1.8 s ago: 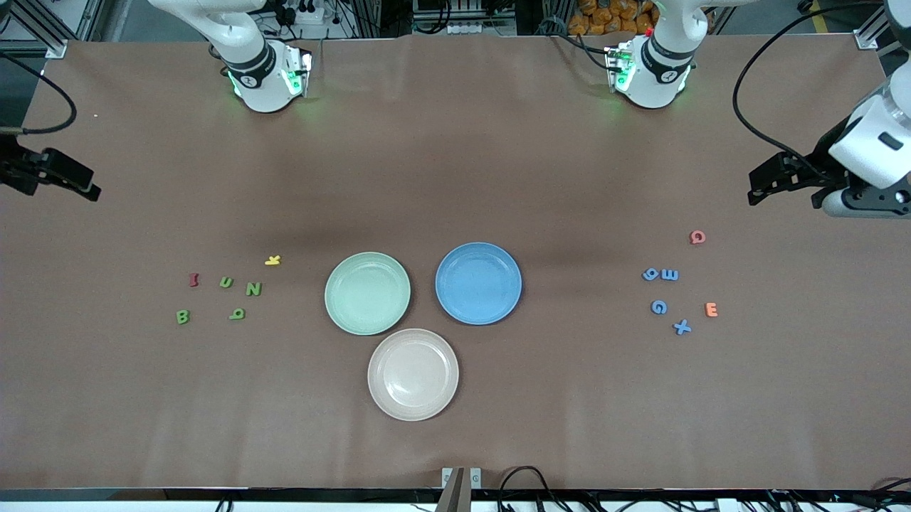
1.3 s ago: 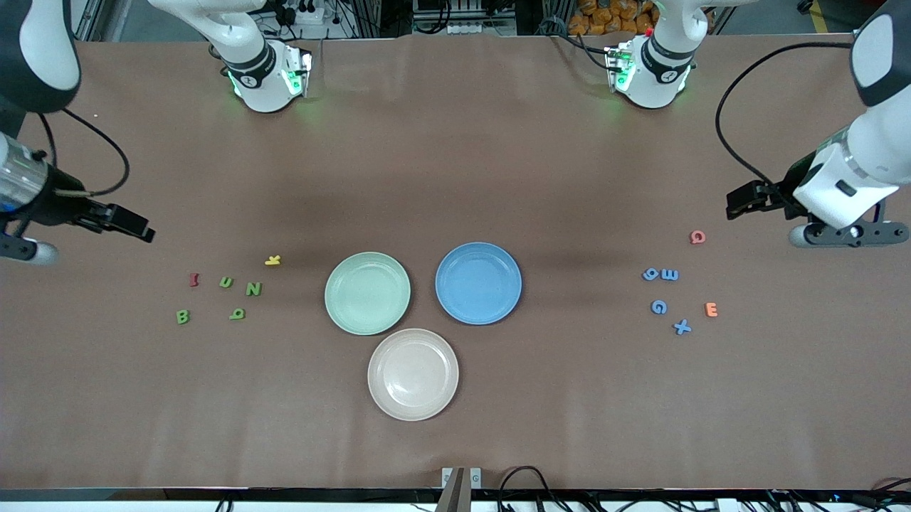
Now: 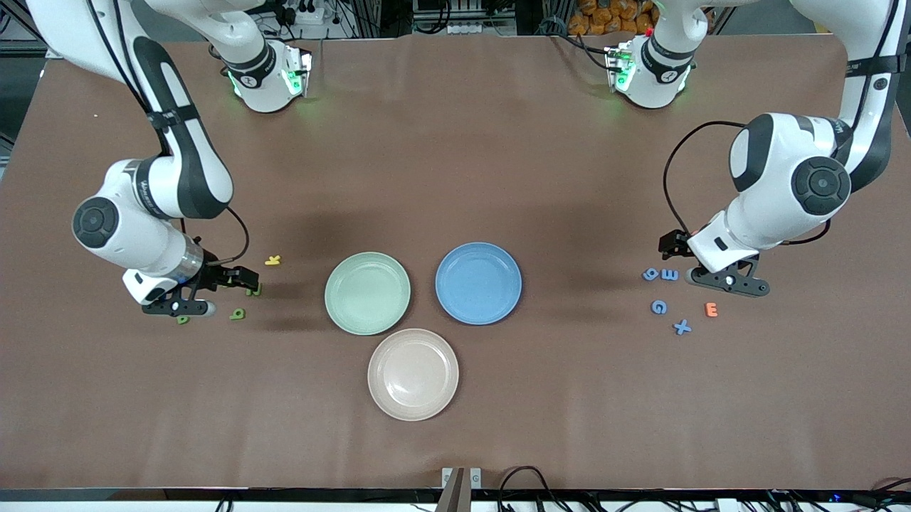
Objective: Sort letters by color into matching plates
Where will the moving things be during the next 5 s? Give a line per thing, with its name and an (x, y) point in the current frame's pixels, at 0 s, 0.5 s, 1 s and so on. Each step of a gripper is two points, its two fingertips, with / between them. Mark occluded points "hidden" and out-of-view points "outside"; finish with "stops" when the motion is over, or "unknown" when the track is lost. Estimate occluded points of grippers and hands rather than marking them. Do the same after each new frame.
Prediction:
green letter N: (253, 289) (253, 289) (253, 289) hidden hidden (253, 289) (253, 289) (253, 289) (255, 291) (277, 291) (312, 286)
robot's left gripper: (665, 257)/(709, 266) (665, 260)/(708, 272) (661, 267)/(702, 284) (660, 272)/(699, 294) (653, 272)/(690, 294) (644, 267)/(678, 290) (637, 262)/(669, 285) (641, 259)/(671, 284) (640, 259)/(668, 283) (645, 269)/(661, 279) (647, 272)/(657, 278)
robot's right gripper: (217, 286)/(255, 287) (222, 294)/(259, 295) (219, 297)/(254, 299) (225, 295)/(260, 298) (231, 292)/(264, 294) (239, 289)/(268, 291) (245, 290)/(263, 291) (248, 290)/(261, 290) (251, 293)/(263, 293) (269, 292)/(281, 292) (305, 287)/(318, 288)

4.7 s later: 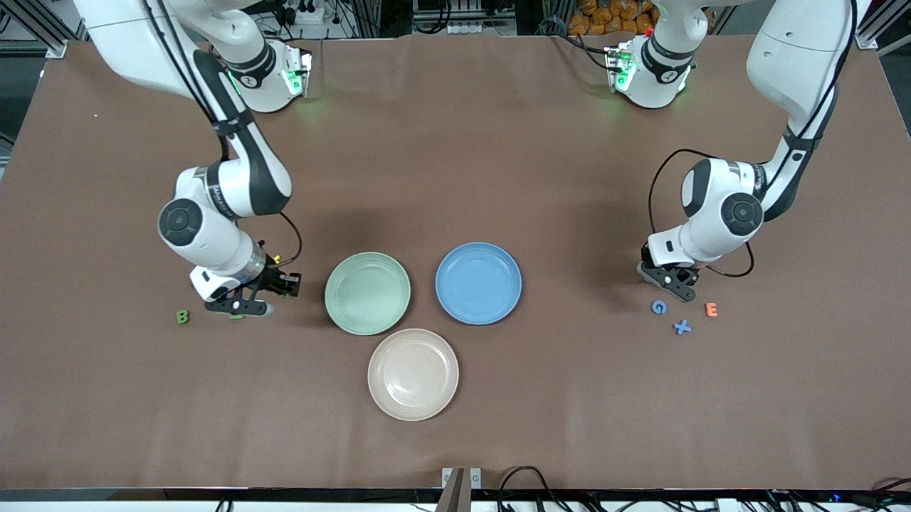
green letter N: (288, 290) (326, 285) (347, 287) (350, 291) stops
robot's left gripper: (648, 272)/(657, 278) (648, 276)/(657, 282) (626, 283)/(637, 288) (580, 278)/(592, 281) (536, 274)/(547, 277) (496, 272)/(507, 273) (483, 277)/(494, 278) (475, 277)/(500, 280) (499, 288)/(538, 292) (559, 304)/(599, 306) (614, 304)/(654, 305)
robot's right gripper: (284, 291)/(297, 292) (319, 284)/(332, 286) (341, 287)/(354, 289) (334, 286)/(364, 291) (302, 294)/(339, 298) (254, 304)/(291, 307) (218, 301)/(255, 305) (197, 290)/(231, 298) (197, 282)/(230, 291) (203, 278)/(235, 286) (216, 277)/(236, 282)

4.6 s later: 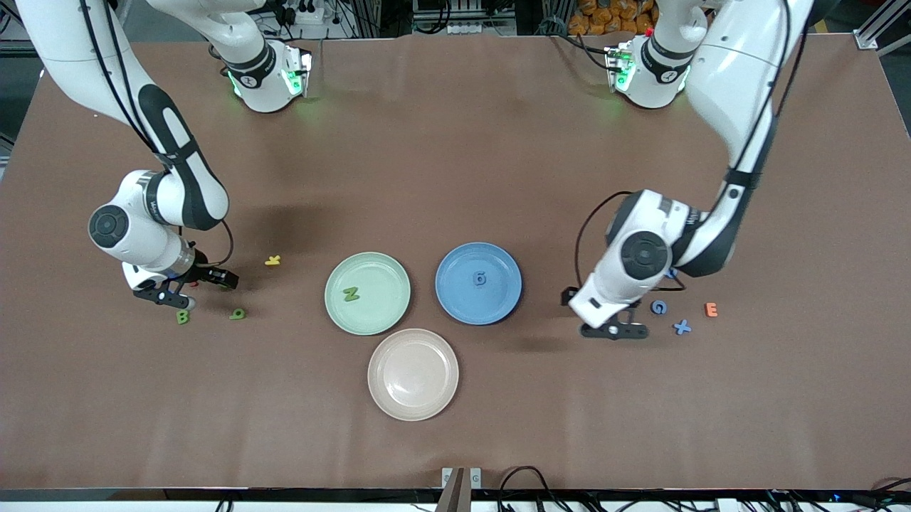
green letter U: (226, 282) (226, 282) (226, 282) (226, 286) (234, 293) (260, 297) (295, 296) (327, 295) (343, 295) (350, 297) (350, 300)
robot's left gripper: (571, 305)/(610, 306) (616, 303)/(656, 304) (626, 297)/(665, 301) (640, 301)/(678, 304) (638, 300)/(675, 302) (638, 302)/(674, 305) (642, 303)/(678, 307) (653, 308)/(667, 310) (652, 309)/(666, 311) (645, 310)/(659, 312) (614, 305)/(628, 305)
robot's right gripper: (206, 278)/(235, 285) (217, 277)/(236, 282) (223, 278)/(235, 280) (225, 280)/(234, 281) (226, 292)/(237, 292) (253, 299)/(263, 298) (287, 301)/(298, 298) (321, 301)/(332, 297) (331, 301)/(346, 294) (299, 310)/(337, 295) (242, 325)/(280, 310)

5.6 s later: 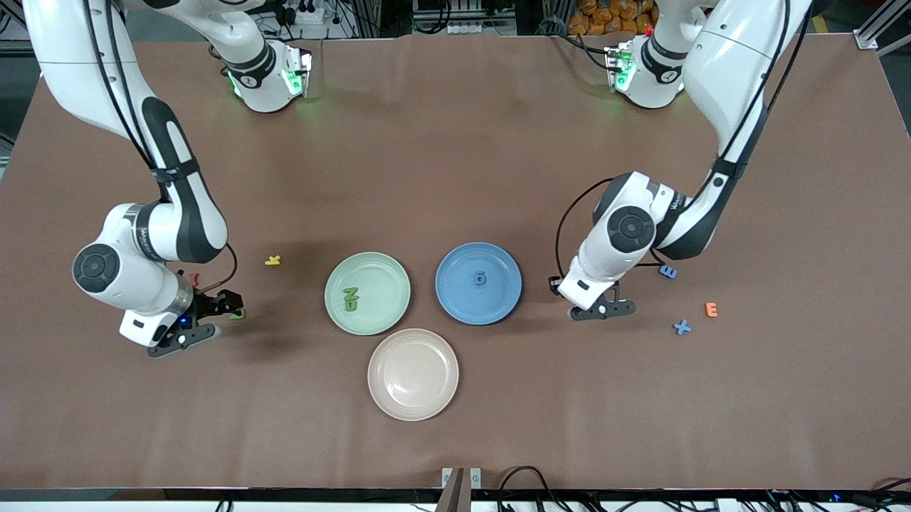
robot's left gripper: (564, 294)/(578, 293) (536, 286)/(550, 284) (506, 277)/(520, 275) (474, 273)/(488, 271) (459, 272)/(481, 268) (464, 282)/(501, 275) (517, 309)/(554, 300) (563, 323)/(601, 315) (605, 328)/(644, 322) (650, 332)/(687, 324) (668, 332)/(705, 322)
robot's right gripper: (200, 327)/(239, 313) (199, 327)/(237, 316) (209, 322)/(246, 317) (215, 317)/(250, 313) (227, 316)/(257, 313) (228, 316)/(255, 314) (228, 316)/(251, 314) (228, 316)/(246, 314) (230, 316)/(243, 315) (231, 315)/(245, 314) (240, 311)/(254, 310)

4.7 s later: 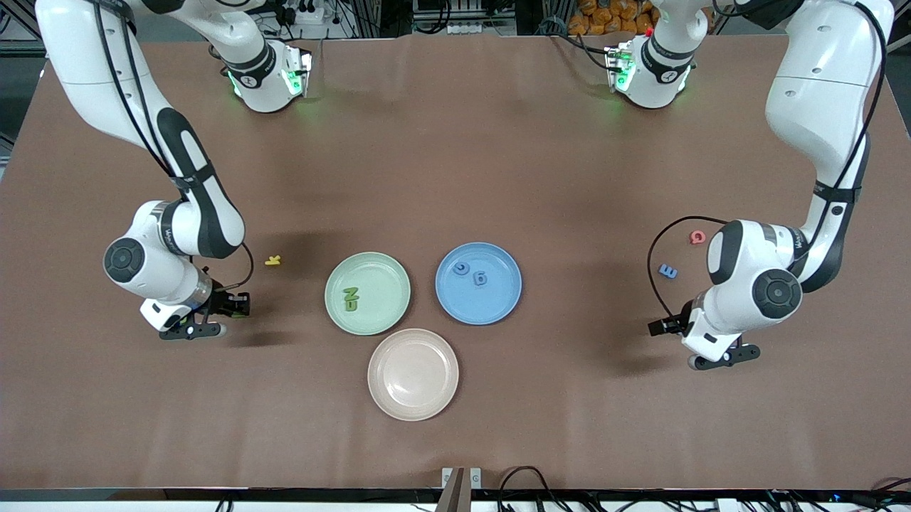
green letter P: (238, 311) (257, 309) (287, 305) (318, 300) (346, 291) (353, 293) stops
blue letter X: hidden hidden hidden (682, 327) (682, 327) (680, 327) (669, 326) (637, 320) (608, 313) hidden hidden
robot's left gripper: (656, 331)/(693, 322) (669, 335)/(704, 324) (666, 335)/(699, 324) (665, 332)/(698, 320) (674, 331)/(694, 324) (677, 330)/(689, 326) (665, 329)/(678, 325) (640, 323)/(654, 320) (597, 313)/(611, 310) (560, 299)/(574, 296) (518, 281)/(532, 278)
robot's right gripper: (233, 313)/(247, 312) (252, 310)/(265, 309) (281, 305)/(295, 305) (312, 298)/(325, 299) (338, 290)/(351, 292) (333, 287)/(361, 291) (314, 294)/(351, 296) (265, 312)/(302, 306) (218, 320)/(255, 309) (182, 320)/(218, 306) (157, 316)/(195, 301)

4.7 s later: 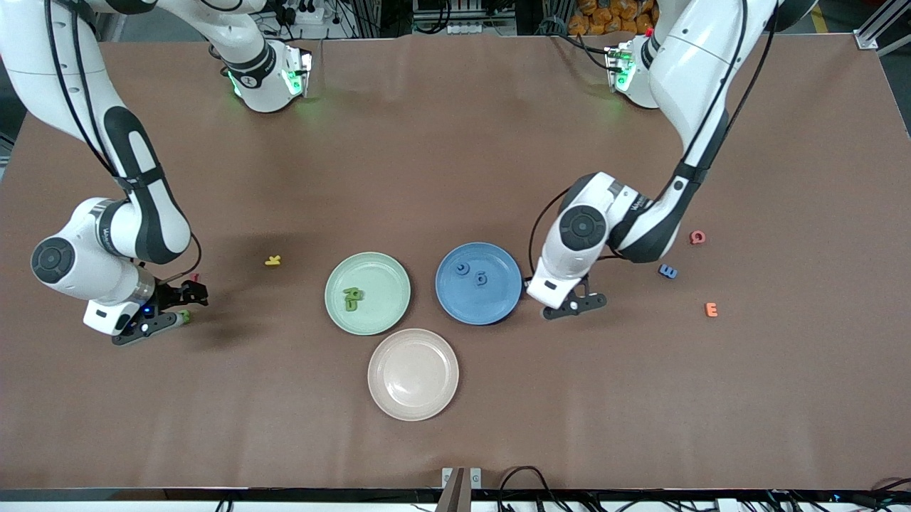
green letter B: (182, 317) (182, 317) (182, 317) (182, 317) (182, 317) (182, 317) (191, 319) (201, 321) (227, 319) (257, 316) (297, 307)
robot's left gripper: (542, 292)/(556, 289) (506, 276)/(520, 273) (496, 271)/(512, 268) (486, 271)/(524, 263) (537, 295)/(574, 283) (593, 317)/(629, 301) (639, 318)/(673, 297) (660, 313)/(692, 290) (670, 295)/(700, 271) (663, 295)/(684, 265) (663, 291)/(678, 258)
robot's right gripper: (169, 318)/(205, 303) (158, 319)/(195, 304) (164, 323)/(200, 308) (171, 321)/(194, 311) (174, 319)/(187, 313) (175, 320)/(187, 315) (178, 323)/(189, 318) (194, 323)/(205, 319) (225, 323)/(237, 322) (254, 312)/(265, 311) (292, 303)/(303, 302)

